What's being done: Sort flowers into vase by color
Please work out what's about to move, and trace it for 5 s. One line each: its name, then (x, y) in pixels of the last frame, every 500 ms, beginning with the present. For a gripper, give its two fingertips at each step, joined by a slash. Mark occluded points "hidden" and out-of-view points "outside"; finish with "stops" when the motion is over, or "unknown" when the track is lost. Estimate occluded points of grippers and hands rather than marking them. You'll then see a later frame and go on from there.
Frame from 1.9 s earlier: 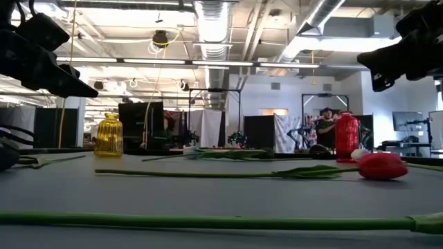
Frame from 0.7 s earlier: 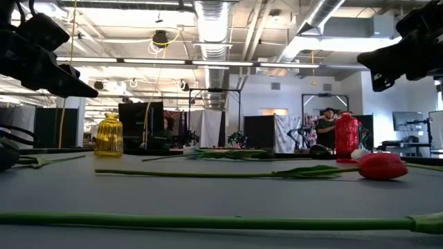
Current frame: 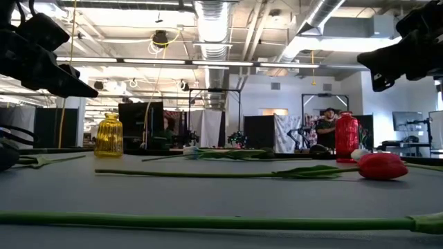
black tulip with green stem: (220, 155) (220, 155) (220, 155) (220, 155) (220, 155) (220, 155) (220, 155) (220, 155) (220, 155) (231, 147) (248, 104)
robot's left gripper: (94, 96)/(86, 93) (94, 96)/(87, 93) (94, 92)/(87, 83) (110, 50)/(107, 35) (133, 21)/(128, 6) (181, 33)/(179, 23) (199, 104)/(204, 102) (196, 151)/(201, 152) (195, 159)/(198, 160) (203, 153)/(203, 153) (242, 117)/(242, 117)
robot's right gripper: (360, 63)/(359, 64) (360, 63)/(359, 64) (360, 62)/(358, 64) (357, 51)/(356, 53) (364, 20)/(362, 22) (354, 33)/(352, 35) (332, 41)/(331, 43) (311, 23)/(307, 31) (316, 24)/(309, 34) (319, 21)/(312, 31) (327, 15)/(317, 26)

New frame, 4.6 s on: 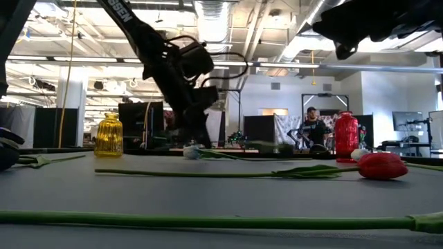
black tulip with green stem: (234, 145) (251, 93) (268, 41) (266, 13) (264, 5) (267, 3) (268, 3) (270, 4) (279, 7) (300, 17) (323, 31)
robot's left gripper: (210, 148)/(210, 148) (248, 109)/(248, 109) (269, 49)/(269, 49) (266, 21)/(266, 21) (272, 4)/(272, 4) (274, 4)/(274, 4) (275, 6)/(275, 6) (276, 9)/(276, 9) (273, 14)/(274, 11) (254, 48)/(255, 41) (227, 57)/(228, 52)
robot's right gripper: (322, 19)/(314, 29) (327, 16)/(318, 27) (333, 43)/(324, 54) (339, 63)/(331, 72) (295, 37)/(295, 43) (271, 24)/(272, 30) (261, 23)/(261, 29) (261, 25)/(261, 27) (268, 36)/(268, 37) (298, 55)/(299, 55) (325, 71)/(326, 71)

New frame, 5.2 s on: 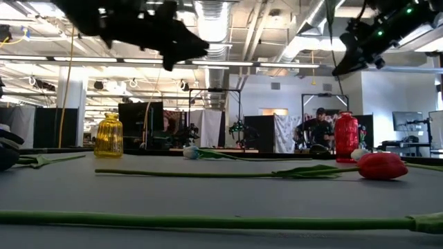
black tulip with green stem: (332, 37) (333, 40) (336, 50) (338, 64) (338, 77) (337, 90) (336, 95) stops
robot's left gripper: (207, 54)/(209, 48) (193, 47)/(194, 41) (193, 50)/(194, 43) (193, 52)/(194, 46) (193, 52)/(194, 46) (193, 53)/(194, 47) (193, 54)/(193, 47) (185, 66)/(183, 58) (124, 78)/(129, 74) (76, 115)/(87, 114) (52, 148)/(65, 148)
robot's right gripper: (333, 74)/(334, 75) (335, 77)/(336, 78) (337, 89)/(338, 90) (340, 104)/(341, 104) (342, 109)/(348, 110) (343, 93)/(350, 95) (335, 70)/(338, 80) (327, 49)/(324, 63) (314, 54)/(305, 68) (293, 64)/(283, 72) (292, 61)/(281, 68)

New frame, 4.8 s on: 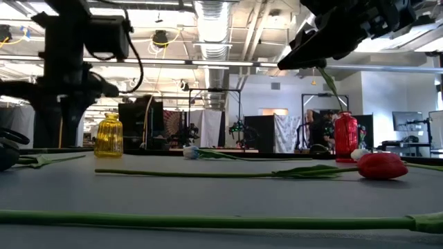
black tulip with green stem: (29, 160) (25, 159) (27, 159) (29, 152) (61, 106) (95, 72) (117, 62) (128, 57) (125, 57) (134, 39) (200, 16)
robot's left gripper: (56, 139)/(68, 139) (53, 159)/(66, 158) (50, 164)/(60, 164) (61, 160)/(61, 160) (107, 118)/(107, 118) (172, 63)/(172, 63) (175, 66)/(175, 66) (176, 65)/(176, 65) (176, 66)/(176, 66) (177, 72)/(181, 63) (183, 79)/(187, 67)
robot's right gripper: (292, 60)/(281, 68) (293, 61)/(281, 68) (293, 61)/(281, 67) (293, 61)/(281, 67) (293, 60)/(280, 67) (269, 44)/(257, 32) (211, 55)/(208, 34) (186, 82)/(183, 63) (185, 75)/(184, 68) (183, 78)/(183, 76) (224, 40)/(223, 39)

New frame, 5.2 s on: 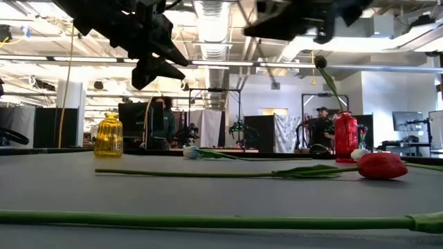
black tulip with green stem: (248, 10) (303, 10) (336, 18) (349, 30) (349, 45) (343, 55) (338, 63) (337, 73) (337, 86) stops
robot's left gripper: (184, 77)/(187, 66) (190, 71)/(191, 63) (197, 68)/(200, 65) (207, 84)/(209, 83) (210, 85)/(212, 85) (213, 79)/(215, 78) stops
robot's right gripper: (248, 34)/(247, 34) (305, 20)/(305, 20) (333, 38)/(333, 38) (348, 46)/(348, 47) (346, 60)/(346, 61) (338, 65)/(339, 66) (334, 75)/(335, 75) (333, 77)/(334, 77) (330, 76)/(336, 77) (322, 70)/(329, 70) (303, 56)/(308, 56)

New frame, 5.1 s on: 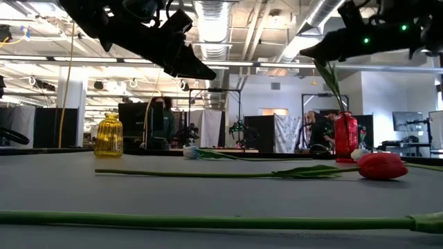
robot's left gripper: (214, 78)/(215, 77) (219, 68)/(220, 65) (223, 57)/(223, 52) (222, 40)/(220, 31) (231, 56)/(232, 44) (281, 110)/(288, 105) (257, 134)/(262, 133) (269, 144)/(274, 145) (272, 143)/(277, 144) stops
robot's right gripper: (299, 52)/(303, 52) (299, 33)/(297, 35) (299, 25)/(291, 30) (305, 0)/(283, 11) (426, 3)/(374, 24) outside outside outside outside/(437, 75) outside/(433, 92) outside

